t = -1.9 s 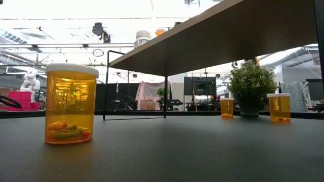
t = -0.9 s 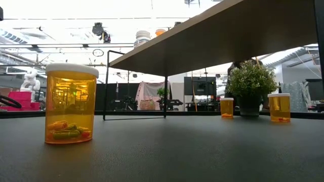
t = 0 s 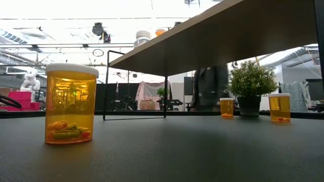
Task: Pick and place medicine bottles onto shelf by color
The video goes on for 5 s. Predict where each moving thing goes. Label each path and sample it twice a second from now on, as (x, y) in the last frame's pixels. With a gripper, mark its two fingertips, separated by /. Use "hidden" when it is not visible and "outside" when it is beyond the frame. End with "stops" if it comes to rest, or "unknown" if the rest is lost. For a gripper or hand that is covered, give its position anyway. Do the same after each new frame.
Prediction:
small amber pill bottle: hidden hidden hidden hidden hidden hidden (174, 1) (182, 2) (188, 1) (180, 14) (176, 19)
left gripper: outside outside outside outside outside outside outside outside outside (181, 12)/(177, 10) (180, 23)/(175, 21)

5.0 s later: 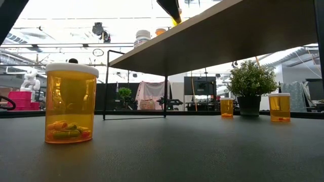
small amber pill bottle: (176, 19) (176, 23) (175, 26) stops
left gripper: (180, 23)/(175, 21) (178, 26)/(174, 24) (180, 28)/(174, 25) (184, 24)/(173, 18) (175, 4)/(166, 4) (169, 29)/(163, 28) (169, 36)/(164, 34) (169, 35)/(164, 34) outside outside (114, 5)/(111, 8)

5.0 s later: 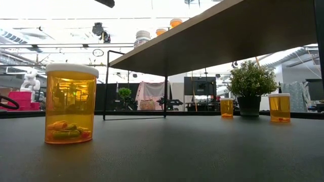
small amber pill bottle: (227, 108) (227, 108) (227, 108) (227, 108) (227, 108) (227, 108) (228, 98) hidden hidden hidden hidden
left gripper: (114, 5)/(111, 8) (117, 18)/(115, 20) (117, 18)/(115, 20) (117, 18)/(114, 20) (117, 18)/(114, 20) (117, 18)/(114, 20) (117, 17)/(115, 20) (119, 15)/(116, 18) (120, 13)/(118, 16) stops
right gripper: outside (222, 79)/(219, 78) (224, 86)/(220, 85) (226, 93)/(222, 92) (228, 102)/(225, 100) (228, 106)/(226, 104) (230, 96)/(228, 94) outside outside outside outside

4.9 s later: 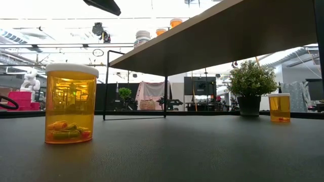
left gripper: (120, 13)/(118, 16) (120, 13)/(118, 16) (120, 13)/(118, 16) (120, 13)/(118, 16) (120, 13)/(118, 16) (120, 13)/(118, 16) (120, 13)/(118, 16) (120, 13)/(117, 16) (110, 9)/(107, 12) outside outside

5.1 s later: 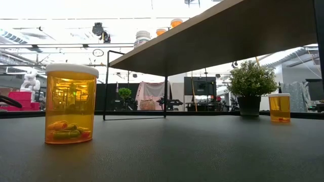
large amber pill bottle: hidden hidden hidden hidden hidden (1, 29) hidden hidden hidden (206, 1) (202, 3)

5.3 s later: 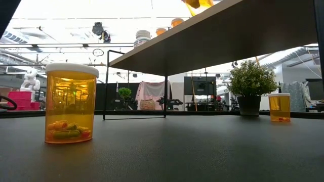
large amber pill bottle: (199, 5) (195, 9) (197, 10) (215, 12) (216, 12) (216, 12) (212, 12) (207, 12) stops
left gripper: (201, 0)/(196, 8) (196, 10)/(192, 16) (195, 18)/(189, 19) (202, 10)/(197, 14) outside outside outside outside outside outside outside

